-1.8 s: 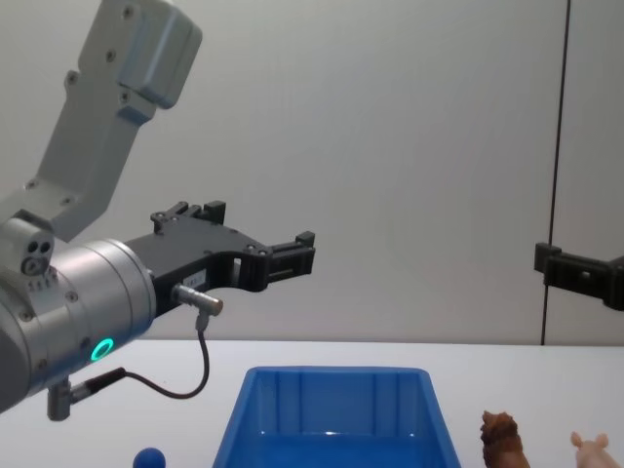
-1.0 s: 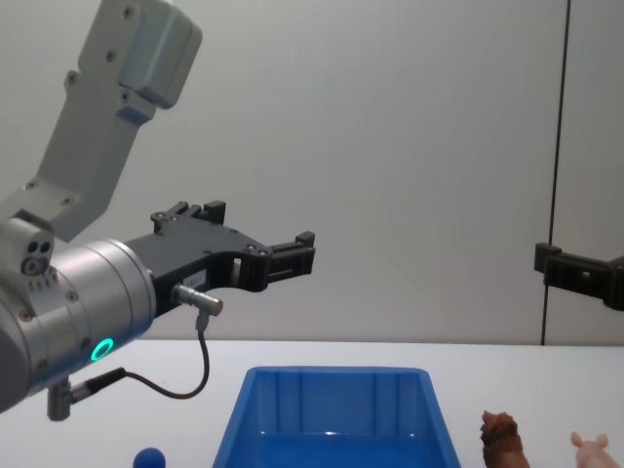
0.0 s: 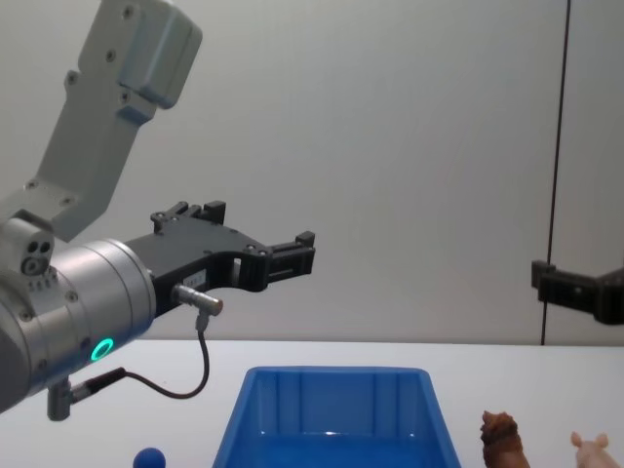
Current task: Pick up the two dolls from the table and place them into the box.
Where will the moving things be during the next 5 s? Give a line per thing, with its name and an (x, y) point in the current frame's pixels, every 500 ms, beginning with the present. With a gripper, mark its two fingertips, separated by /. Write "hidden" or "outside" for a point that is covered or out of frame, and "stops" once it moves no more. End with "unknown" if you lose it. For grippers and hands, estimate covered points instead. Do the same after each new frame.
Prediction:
pink toy pig: (598, 458) (598, 458) (598, 458) (598, 458) (598, 458) (598, 458) (595, 455) (592, 426) (562, 365) (479, 339) (377, 352)
robot's right gripper: (535, 277)/(622, 260) (546, 333)/outside (565, 390)/outside (582, 430)/outside outside outside outside outside/(619, 465) (548, 386)/(580, 379) (470, 354)/(499, 346) (363, 378)/(391, 368)

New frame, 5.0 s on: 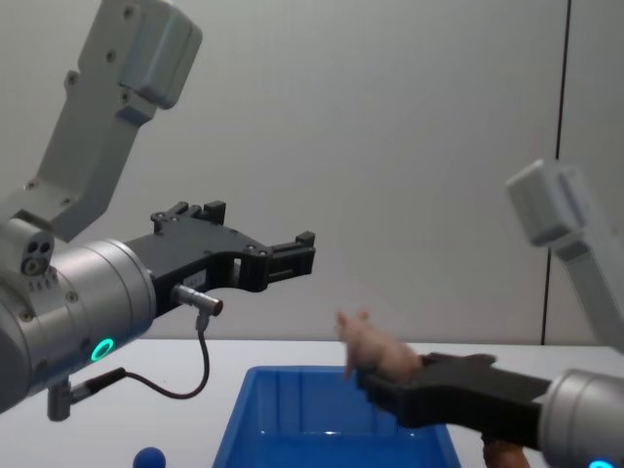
brown toy lion: (504, 448) (504, 448) (504, 448) (504, 448) (504, 448) (504, 448) (504, 448) (502, 444) (497, 405) (467, 347) (398, 324)
robot's right gripper: (363, 378)/(391, 368) (309, 401)/(364, 381) (337, 378)/(411, 353) (431, 367)/(509, 344) (492, 413)/(573, 390) (496, 459)/(578, 437) outside/(552, 466) outside (496, 439)/(522, 433) (467, 353)/(493, 348) (394, 347)/(418, 341)

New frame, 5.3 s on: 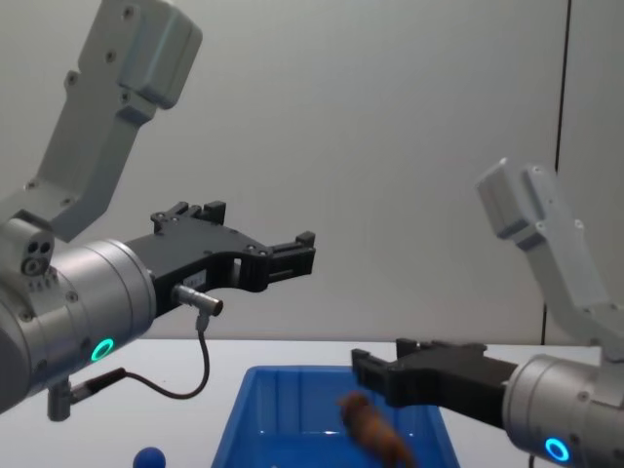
brown toy lion: (376, 432) (358, 461) stops
robot's left gripper: (219, 209)/(302, 238) (219, 209)/(302, 238) (219, 209)/(302, 238) (219, 209)/(302, 238) (219, 209)/(302, 238) (219, 209)/(302, 238) (202, 222)/(285, 250) (159, 268)/(241, 295) (127, 330)/(204, 356) (114, 377)/(186, 402) (113, 407)/(182, 433)
robot's right gripper: (362, 363)/(395, 354) (354, 356)/(423, 337) (424, 327)/(504, 311) (507, 330)/(594, 320) (541, 334)/outside (551, 336)/outside stops

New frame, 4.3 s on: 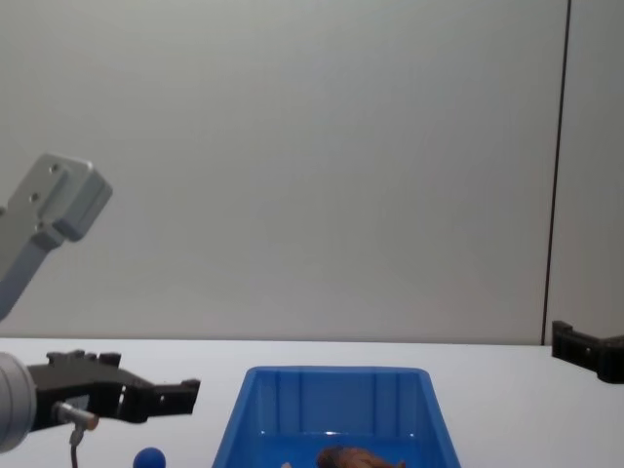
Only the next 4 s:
rounded blue toy: (149, 462) (149, 462) (149, 462) (149, 462) (149, 462) (153, 457) (181, 388) (245, 305) (325, 292)
robot's left gripper: (117, 360)/(191, 385) (112, 396)/(182, 422) (117, 420)/(184, 445) (127, 441)/(182, 462) (137, 456)/(162, 466) (143, 446)/(159, 452) (178, 362)/(189, 366) (244, 283)/(249, 285) (315, 263)/(335, 273)

